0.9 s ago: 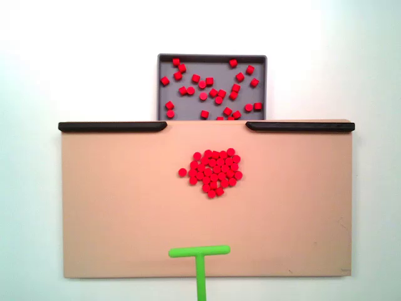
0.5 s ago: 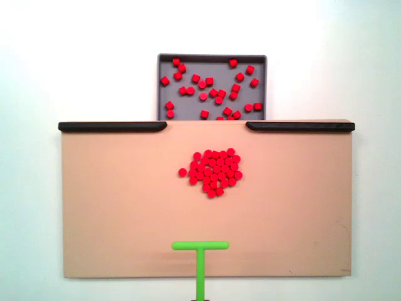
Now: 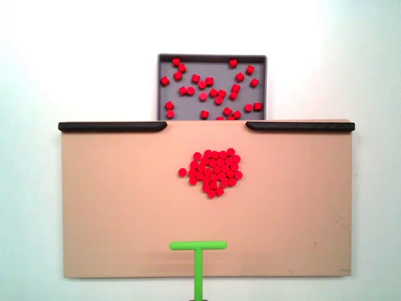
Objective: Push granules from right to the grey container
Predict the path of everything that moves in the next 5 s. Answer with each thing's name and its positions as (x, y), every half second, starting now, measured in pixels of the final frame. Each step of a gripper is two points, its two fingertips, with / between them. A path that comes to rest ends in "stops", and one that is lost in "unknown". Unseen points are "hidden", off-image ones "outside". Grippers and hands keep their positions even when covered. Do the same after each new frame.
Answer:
green T-shaped pusher with brown handle: (199, 275) (198, 275) (200, 275) (199, 275) (213, 276) (239, 277) (265, 277) (293, 270) (308, 230) (306, 201) (289, 192)
black robot gripper: outside outside outside outside outside outside (301, 293)/(282, 300) (325, 270)/(314, 295) (339, 230)/(330, 252) (337, 201)/(330, 223) (320, 189)/(313, 211)

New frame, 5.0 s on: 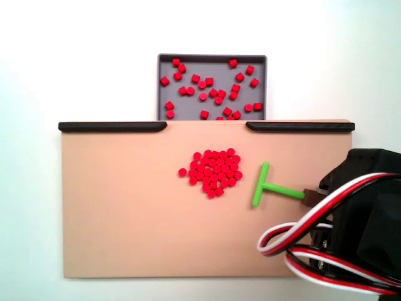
green T-shaped pusher with brown handle: (289, 192) (288, 187) (280, 184) (270, 181) (267, 179) (264, 177) (258, 173) (257, 172) (254, 171) (250, 170) (281, 160)
pile of red granules: (214, 171) (214, 171) (214, 171) (214, 170) (213, 170) (212, 169) (208, 168) (207, 167) (206, 166) stops
black robot gripper: (320, 189)/(313, 211) (319, 183)/(312, 205) (310, 179)/(304, 201) (300, 176)/(294, 197) (296, 175)/(289, 196) (293, 174)/(286, 195) (287, 173)/(279, 194) (285, 172)/(276, 193) (282, 171)/(273, 192) (277, 170)/(268, 190) (313, 169)/(296, 189)

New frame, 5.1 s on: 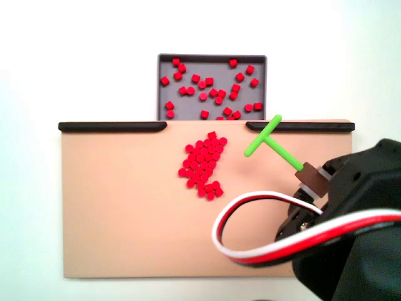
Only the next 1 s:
green T-shaped pusher with brown handle: (289, 158) (214, 227) (194, 247)
black robot gripper: (322, 169)/(303, 189) (233, 260)/(205, 263) (206, 284)/(175, 282)

